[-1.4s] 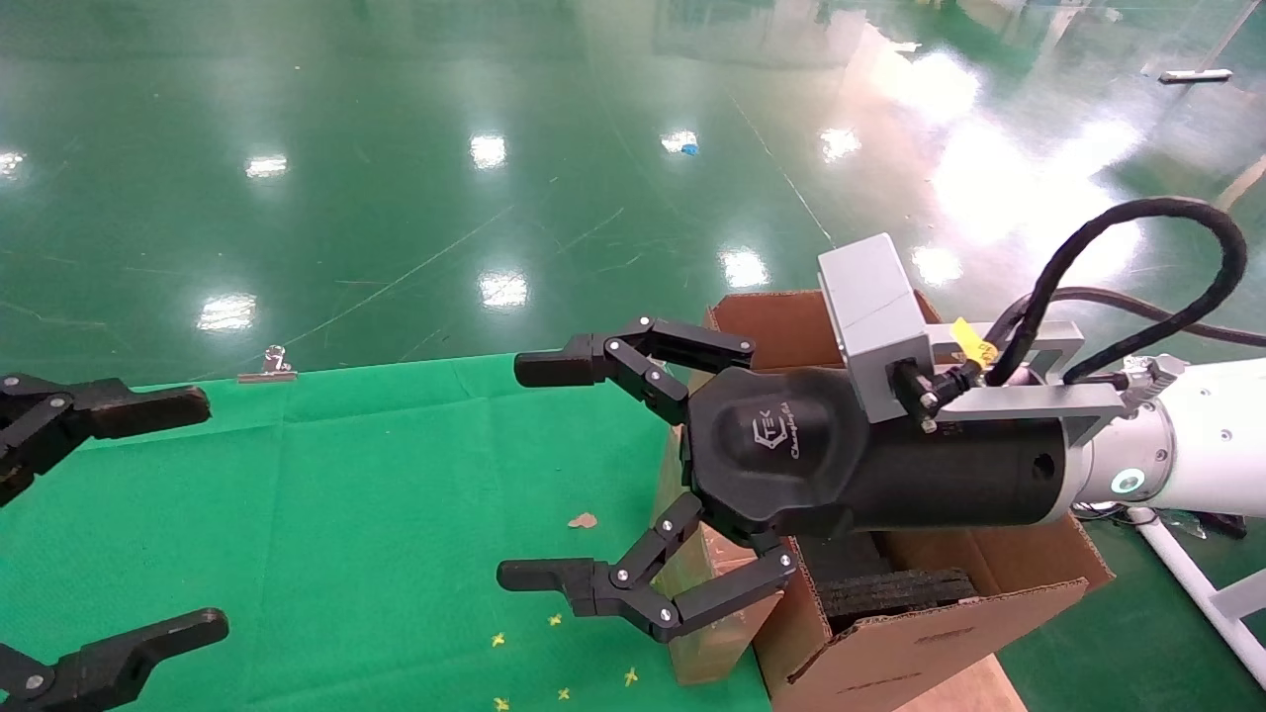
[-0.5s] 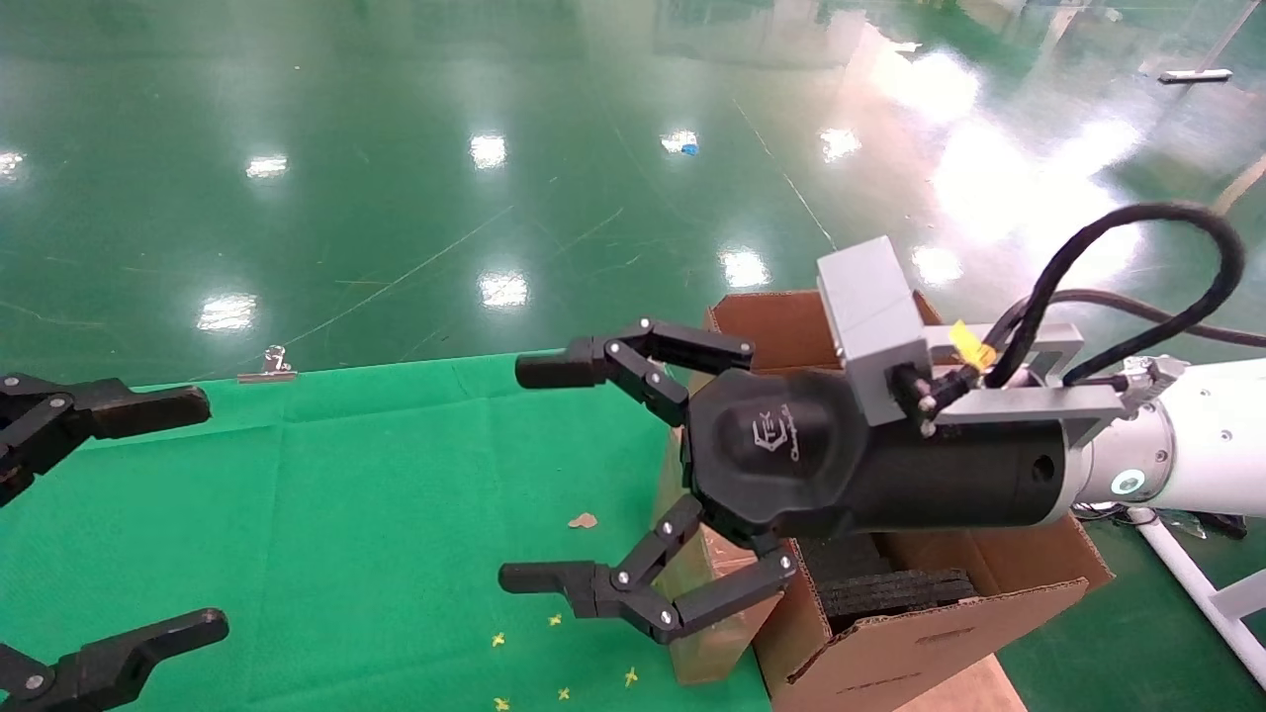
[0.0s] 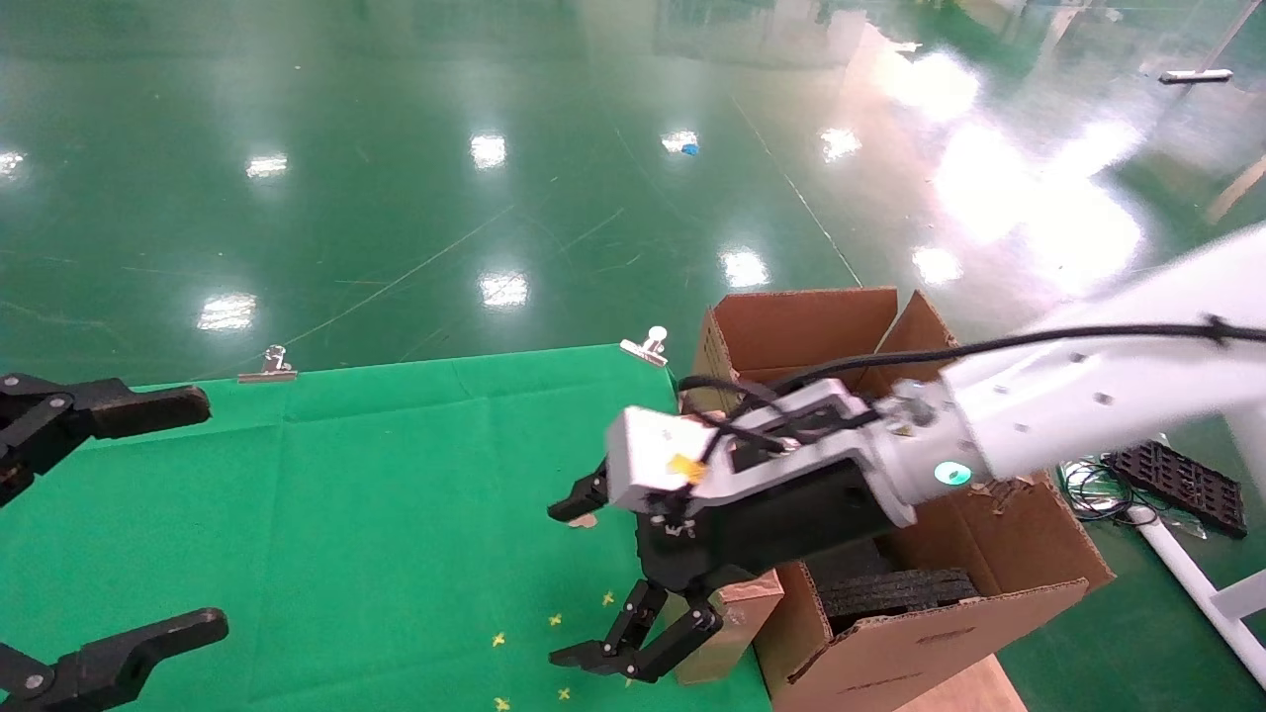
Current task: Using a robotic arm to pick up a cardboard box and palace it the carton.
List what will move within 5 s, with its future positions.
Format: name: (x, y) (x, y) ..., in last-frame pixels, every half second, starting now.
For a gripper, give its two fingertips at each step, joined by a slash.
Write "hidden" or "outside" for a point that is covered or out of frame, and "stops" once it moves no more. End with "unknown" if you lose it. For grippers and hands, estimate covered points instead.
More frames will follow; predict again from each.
small taped cardboard box: (710, 548) (710, 548) (710, 548) (710, 548) (710, 548) (710, 548) (712, 548) (717, 548) (722, 547) (761, 457) (849, 234)
robot's left gripper: outside/(45, 500) outside/(45, 500) outside/(45, 500) outside/(45, 500) outside/(45, 500) outside/(45, 500) outside/(45, 500) outside/(46, 501) (67, 706)/(59, 508) (98, 652)/(90, 535) (110, 606)/(107, 569)
robot's right gripper: (565, 666)/(558, 547) (648, 582)/(637, 485) (738, 531)/(721, 439) (744, 572)/(725, 481) (744, 561)/(752, 475) (714, 532)/(772, 491) (690, 527)/(754, 498) (691, 543)/(751, 512) (710, 559)/(755, 534) (706, 450)/(724, 436) (820, 255)/(833, 248)

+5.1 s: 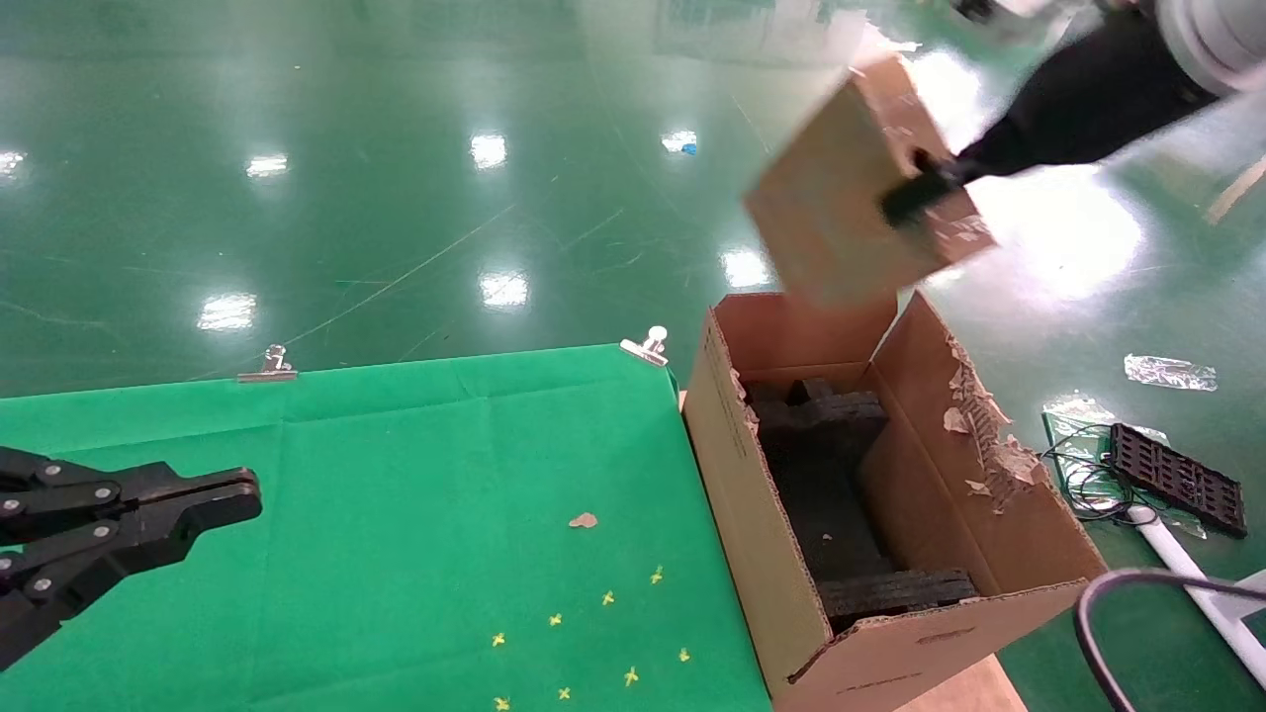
small taped cardboard box: (866, 190) (893, 287) (919, 384) (946, 481) (924, 490) (912, 496) (914, 497) (920, 498) (882, 536) stops
robot's left gripper: (110, 601)/(108, 573) (110, 592)/(110, 581) (109, 611)/(106, 565) (93, 662)/(85, 529) (63, 710)/(56, 506) outside/(45, 500) stops
robot's right gripper: (855, 262)/(869, 255) (946, 390)/(961, 387) (968, 454)/(983, 452) (952, 493)/(966, 490) (923, 514)/(936, 512) (901, 520)/(911, 518) (905, 515)/(918, 513) (905, 485)/(934, 480) (899, 337)/(953, 330) (875, 246)/(936, 236) (717, 311)/(765, 291)

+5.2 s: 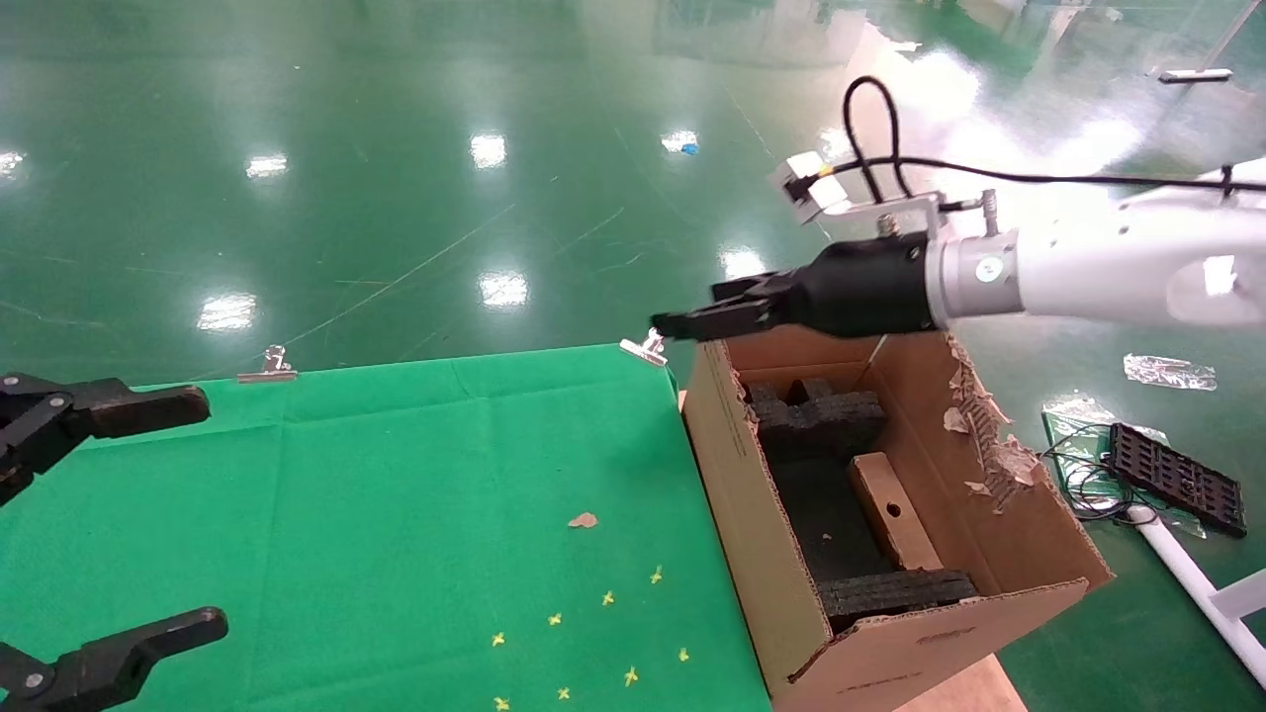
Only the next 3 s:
robot's right gripper: (664, 335)/(709, 309) (569, 391)/(604, 338) (527, 485)/(547, 373) (529, 599)/(532, 427) (528, 585)/(533, 420) stops

